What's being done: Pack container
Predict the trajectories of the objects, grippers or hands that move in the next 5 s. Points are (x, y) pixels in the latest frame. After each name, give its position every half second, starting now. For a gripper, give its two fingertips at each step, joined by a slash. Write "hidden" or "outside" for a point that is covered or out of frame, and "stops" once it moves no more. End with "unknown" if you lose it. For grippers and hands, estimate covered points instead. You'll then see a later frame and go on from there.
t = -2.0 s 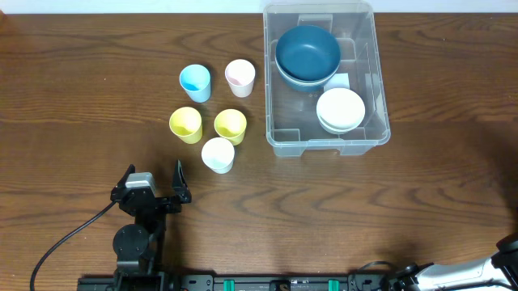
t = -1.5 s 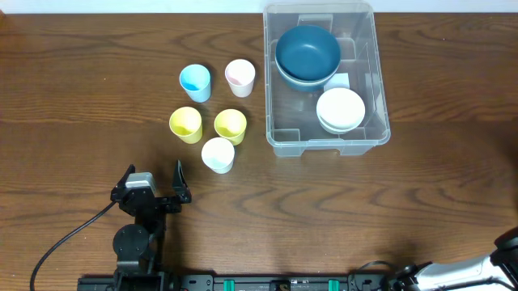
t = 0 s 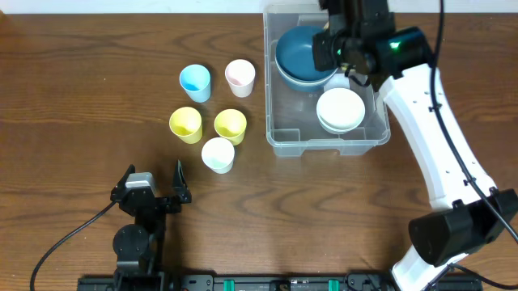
yellow bowl: (343, 45) (339, 89) (338, 109) (339, 109) (339, 109) (341, 112) (341, 104) (342, 97) stops
robot's right gripper: (320, 47)/(320, 47) (319, 90)/(319, 90) (316, 107)/(323, 106) (323, 107)/(323, 107) (324, 108)/(324, 108) (322, 110)/(322, 110) (320, 101)/(320, 101) (317, 92)/(332, 89) (324, 40)/(365, 36) (457, 38)/(495, 64) (450, 77)/(482, 104)

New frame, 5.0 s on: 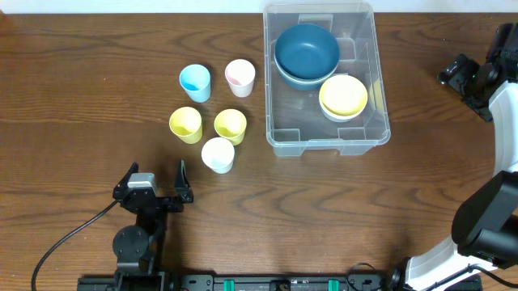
yellow cup: (186, 125) (186, 125) (186, 125) (186, 125) (183, 126) (185, 121) (246, 98) (294, 82) (293, 93) (288, 96) (287, 96)
robot's left gripper: (136, 165)/(177, 160) (136, 122)/(182, 125) (144, 118)/(184, 114) (144, 135)/(180, 124) (157, 137)/(175, 131) (165, 127)/(166, 127) (213, 54)/(214, 54) (276, 74)/(277, 74) (276, 85)/(278, 86) (272, 80)/(288, 85) (158, 38)/(184, 36)

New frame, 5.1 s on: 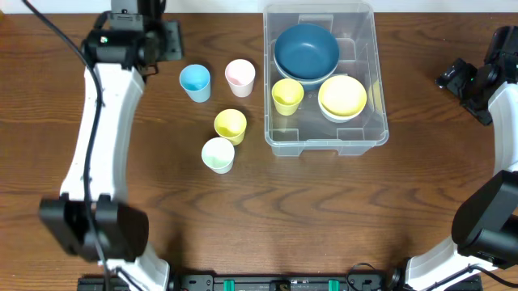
light blue cup: (195, 82) (195, 82) (198, 84) (224, 86) (256, 88) (287, 90) stops
robot's left gripper: (149, 48)/(173, 44) (169, 85)/(188, 82) (183, 87)/(183, 87) (212, 34)/(213, 34) (275, 69)/(276, 69) (262, 70)/(277, 74) (228, 54)/(255, 60) (186, 63)/(211, 63) (202, 70)/(226, 71) (219, 78)/(221, 78) (222, 67)/(222, 67)

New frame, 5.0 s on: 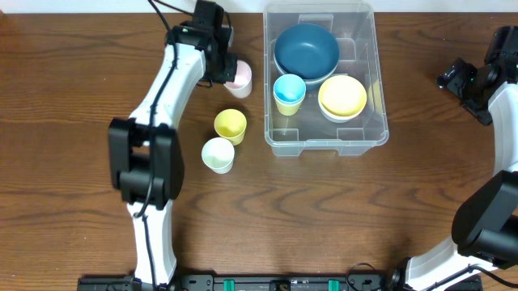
pink cup: (237, 78) (275, 77) (291, 81) (288, 86) (288, 86) (288, 86) (288, 86) hidden (289, 86) (287, 86) (284, 85)
yellow cup: (231, 127) (231, 127) (231, 127) (231, 127) (231, 127) (229, 125) (243, 114) (293, 89) (300, 119) (291, 125) (290, 127)
robot's left gripper: (222, 70)/(222, 70) (277, 53)/(278, 54) (264, 65)/(281, 71) (207, 76)/(232, 79) (188, 102)/(213, 103) (194, 120)/(216, 120) (209, 115)/(210, 115) (276, 86)/(277, 86) (281, 111)/(281, 111) (267, 110)/(285, 116) (183, 80)/(206, 81)

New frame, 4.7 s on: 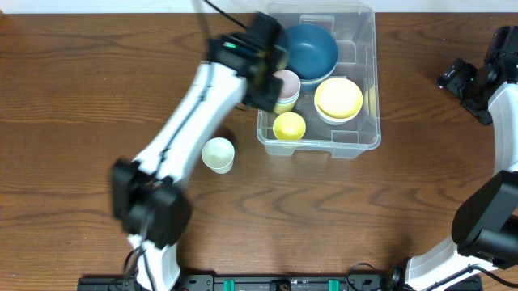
pale mint-white cup: (219, 155) (219, 155) (219, 155) (220, 151) (230, 141) (276, 107) (294, 101) (293, 114) (292, 124) stops
robot's left gripper: (251, 95)/(270, 101) (160, 110)/(183, 108) (180, 146)/(199, 142) (195, 156)/(212, 153) (202, 129)/(203, 129) (263, 78)/(264, 78) (273, 103)/(274, 103) (260, 106)/(283, 111) (244, 101)/(283, 107) (225, 112)/(265, 118) (209, 83)/(249, 92)

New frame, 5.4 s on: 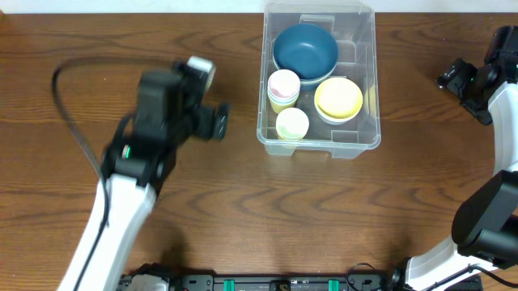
robot's left gripper: (180, 96)/(222, 105) (143, 150)/(186, 150) (125, 162)/(168, 157) (129, 167)/(171, 162) stops
robot's right gripper: (447, 81)/(480, 108) (447, 81)/(479, 108) (447, 81)/(479, 108) (447, 81)/(479, 108) (447, 81)/(479, 108) (447, 81)/(479, 108) (447, 81)/(479, 108) (437, 59)/(475, 85) (427, 76)/(471, 98) (408, 136)/(455, 144) (388, 152)/(435, 153)

